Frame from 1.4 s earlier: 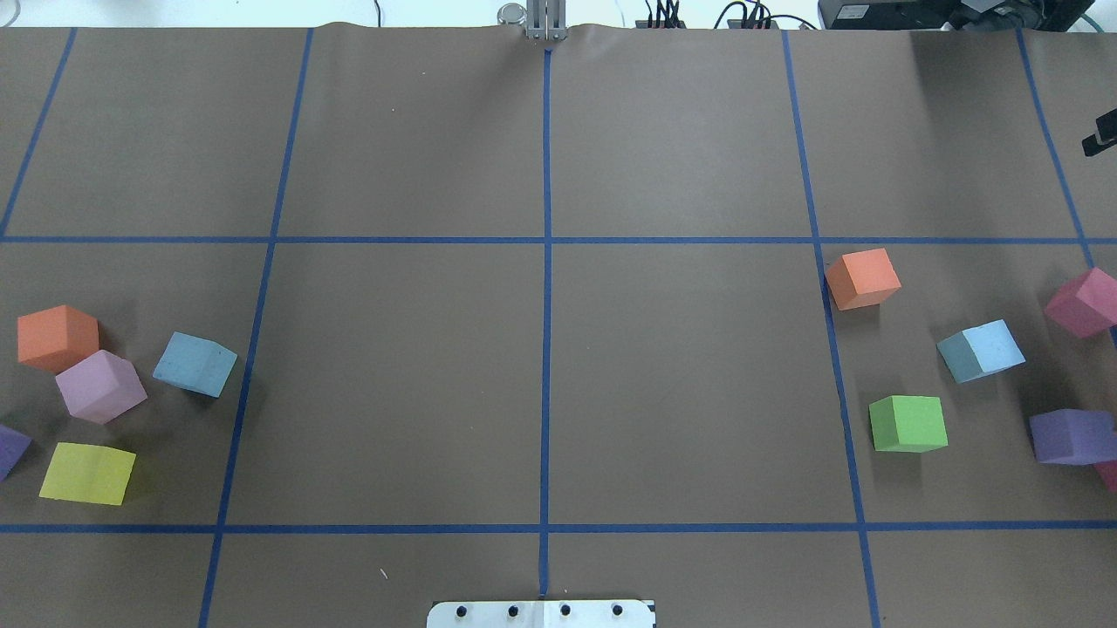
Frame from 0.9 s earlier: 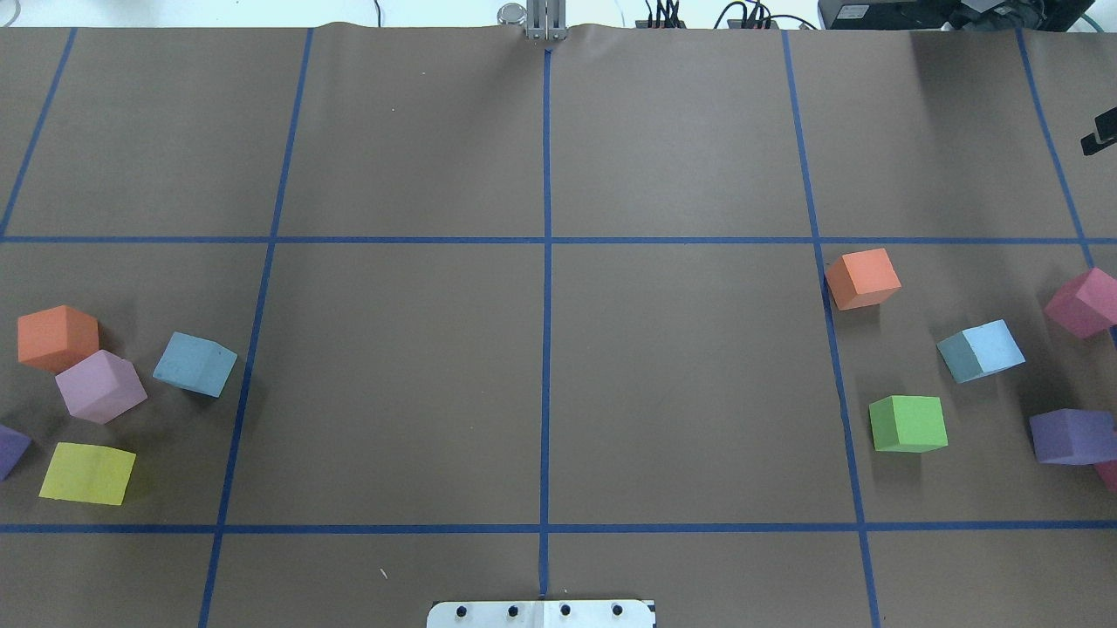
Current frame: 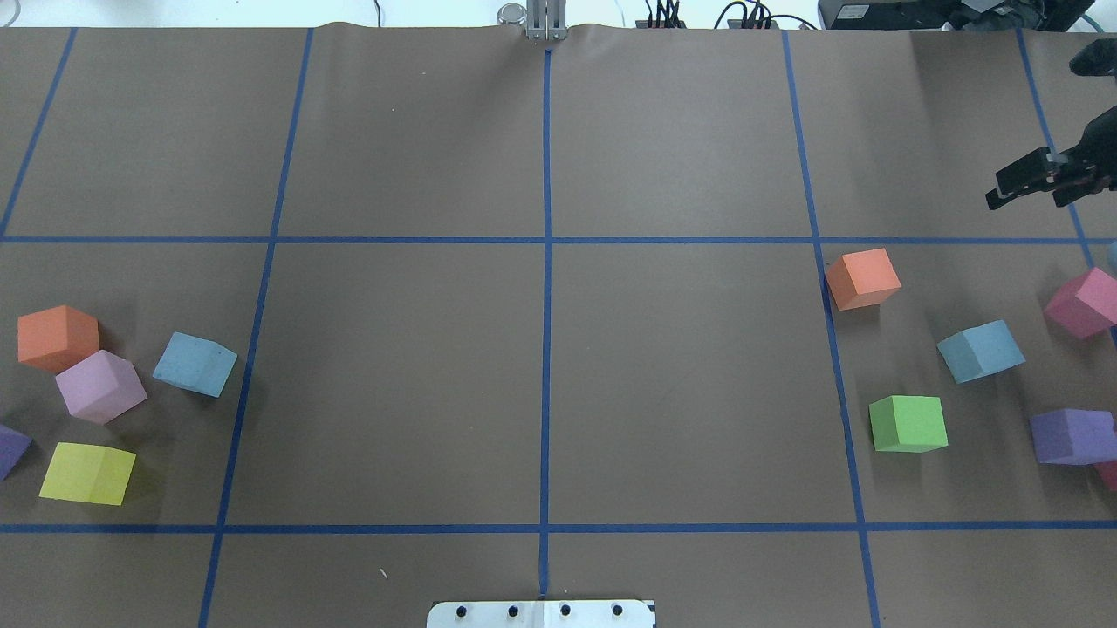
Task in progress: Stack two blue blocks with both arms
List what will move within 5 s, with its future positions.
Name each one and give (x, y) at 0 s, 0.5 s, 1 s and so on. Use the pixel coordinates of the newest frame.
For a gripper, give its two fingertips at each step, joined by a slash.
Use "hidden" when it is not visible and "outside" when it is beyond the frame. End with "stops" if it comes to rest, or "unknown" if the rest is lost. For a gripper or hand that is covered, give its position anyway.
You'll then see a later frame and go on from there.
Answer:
robot's right gripper: (993, 202)/(1055, 199) (967, 276)/(1031, 274) (965, 313)/(1026, 303) (964, 324)/(1022, 308) (945, 343)/(1001, 325) (942, 353)/(997, 334) (946, 354)/(1001, 333) (963, 366)/(1018, 343) (959, 364)/(1014, 342) (954, 358)/(1009, 338) (951, 361)/(993, 347)

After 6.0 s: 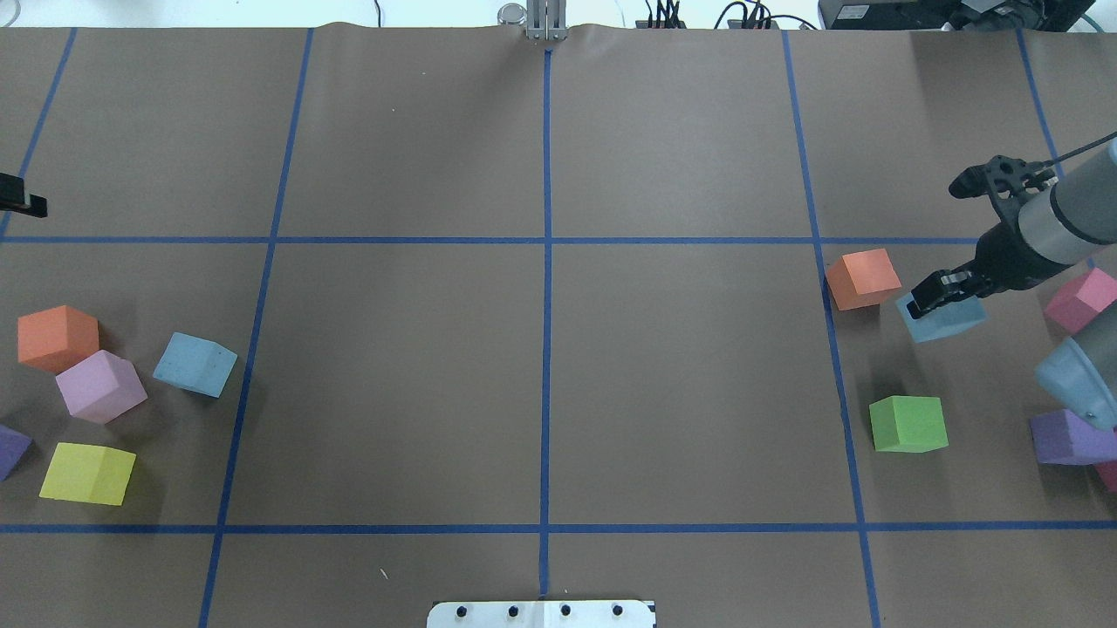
light blue block: (941, 310) (873, 296) (806, 281) (739, 295) (714, 314) (681, 329) (644, 342) (610, 347) (581, 339) (556, 331) (546, 329)
robot's left gripper: outside/(43, 210) (93, 251)/(160, 241) (167, 297)/(231, 292) (180, 321)/(242, 331) (163, 323)/(223, 344) (150, 331)/(209, 354) stops
robot's right gripper: (912, 313)/(949, 304) (873, 261)/(916, 255) (780, 269)/(826, 264) (706, 291)/(754, 289) (684, 310)/(733, 308) (647, 326)/(696, 324) (608, 339)/(657, 338) (586, 343)/(634, 342) (549, 331)/(594, 332) (534, 325)/(578, 326) (523, 326)/(569, 328)

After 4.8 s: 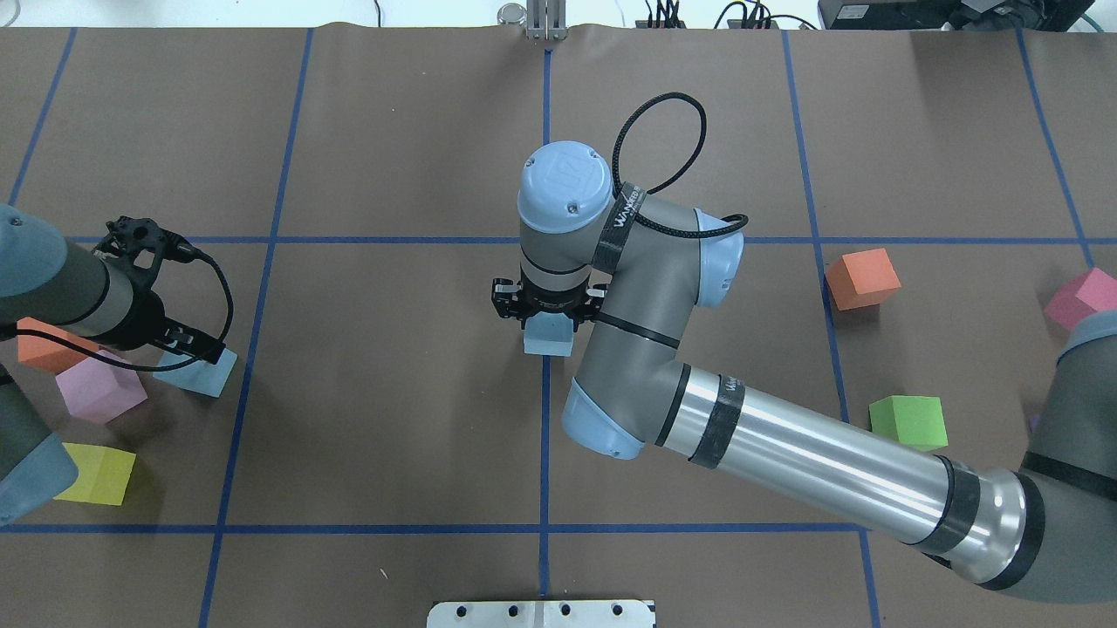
light blue block: (195, 365) (195, 365) (195, 365) (196, 365) (200, 364) (320, 319) (414, 291) (511, 286) (532, 299) (533, 306) (531, 310)
robot's left gripper: (157, 335)/(217, 356) (159, 335)/(219, 356) (161, 338)/(220, 359) (178, 349)/(230, 368) (208, 352)/(244, 365) (310, 307)/(352, 318) (411, 279)/(457, 284) (494, 279)/(538, 280) (517, 295)/(559, 296) (518, 302)/(559, 302) (512, 305)/(552, 305)
robot's right gripper: (526, 325)/(571, 327) (515, 324)/(573, 327) (530, 296)/(596, 300) (562, 271)/(630, 274) (594, 257)/(661, 259) (647, 242)/(714, 242) (801, 168)/(868, 166) (1007, 108)/(1076, 95) (1094, 106)/outside stops

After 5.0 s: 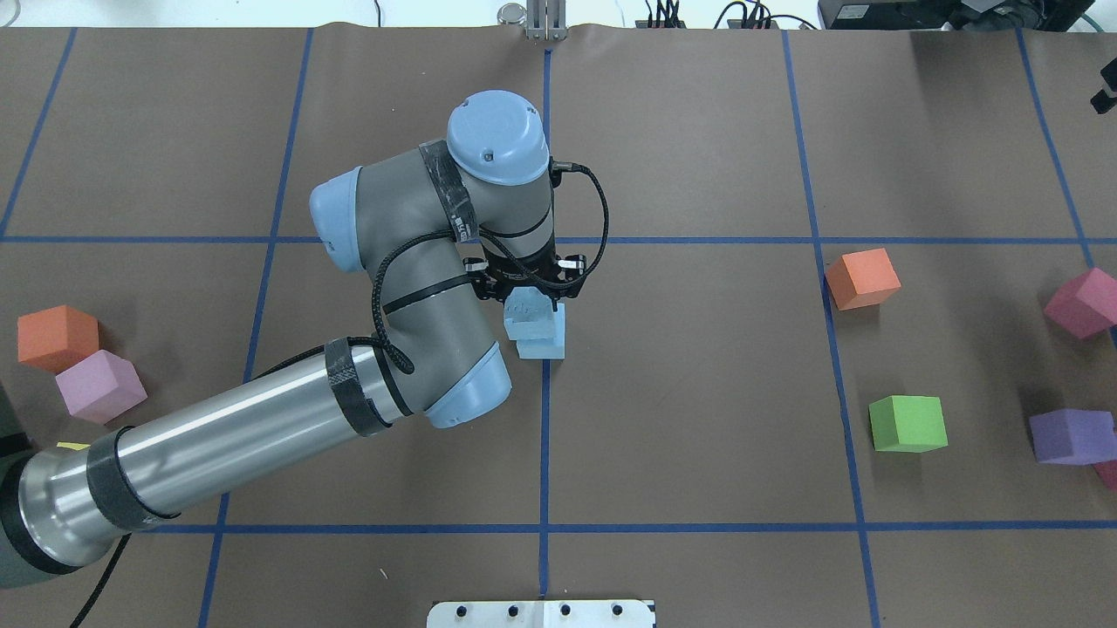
robot's left gripper: (512, 305)/(551, 305) (518, 309)/(558, 308) (523, 317)/(563, 318) (523, 316)/(563, 317) (520, 316)/(563, 317) (511, 308)/(574, 309) (428, 209)/(499, 215) (189, 69)/(261, 78) outside/(14, 9) outside outside
robot's right gripper: (1099, 108)/outside (1098, 107)/outside (1097, 107)/outside (1097, 108)/outside (1097, 108)/outside (1097, 108)/outside (1097, 111)/outside (1096, 114)/outside (1094, 115)/outside (1083, 108)/outside (1076, 106)/outside

